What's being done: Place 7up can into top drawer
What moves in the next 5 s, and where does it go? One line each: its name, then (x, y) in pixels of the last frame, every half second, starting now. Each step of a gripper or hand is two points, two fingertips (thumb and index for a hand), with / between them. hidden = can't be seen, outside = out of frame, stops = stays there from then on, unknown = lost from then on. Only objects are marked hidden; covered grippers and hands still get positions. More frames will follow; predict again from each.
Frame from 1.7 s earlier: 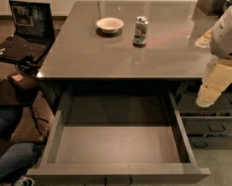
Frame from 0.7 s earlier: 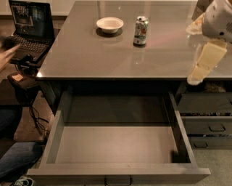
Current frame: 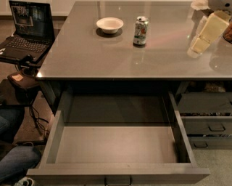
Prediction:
robot gripper: (192, 54)/(193, 5) (189, 42)/(194, 3) (187, 30)/(195, 1) (184, 21)/(195, 0) (179, 19)/(192, 0) (164, 24)/(180, 0) (164, 25)/(180, 0) (156, 34)/(174, 2) (150, 37)/(169, 9) (144, 39)/(164, 14) (138, 37)/(159, 12)
human hand: outside outside outside outside (8, 105)/(3, 102) outside (8, 115)/(3, 112) (2, 100)/(13, 107) outside outside outside

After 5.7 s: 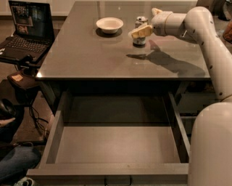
7up can: (141, 31) (141, 31) (140, 31) (139, 31) (136, 32) (140, 34) (145, 45) (152, 59) (161, 70) (164, 83) (162, 97)
robot gripper: (130, 35)/(153, 10) (128, 36)/(151, 12) (126, 38)/(148, 14) (127, 34)/(142, 17) (129, 30)/(138, 19) (134, 34)/(142, 23) (142, 49)/(149, 37) (152, 68)/(159, 55) (160, 82)/(167, 67) (164, 96)/(171, 81) (163, 109)/(170, 93)

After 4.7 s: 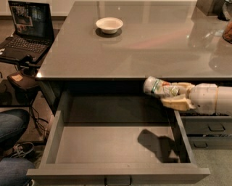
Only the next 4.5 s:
7up can: (161, 89) (163, 101) (153, 109) (144, 117) (144, 117) (135, 126) (133, 132) (135, 132) (141, 134) (144, 136)
robot gripper: (162, 101)/(169, 85) (164, 113)/(171, 97) (154, 121)/(161, 104) (146, 127)/(152, 111) (146, 128)/(152, 111) (137, 136)/(143, 119) (135, 140)/(141, 125) (135, 142)/(141, 124) (136, 149)/(142, 121) (137, 153)/(142, 120)

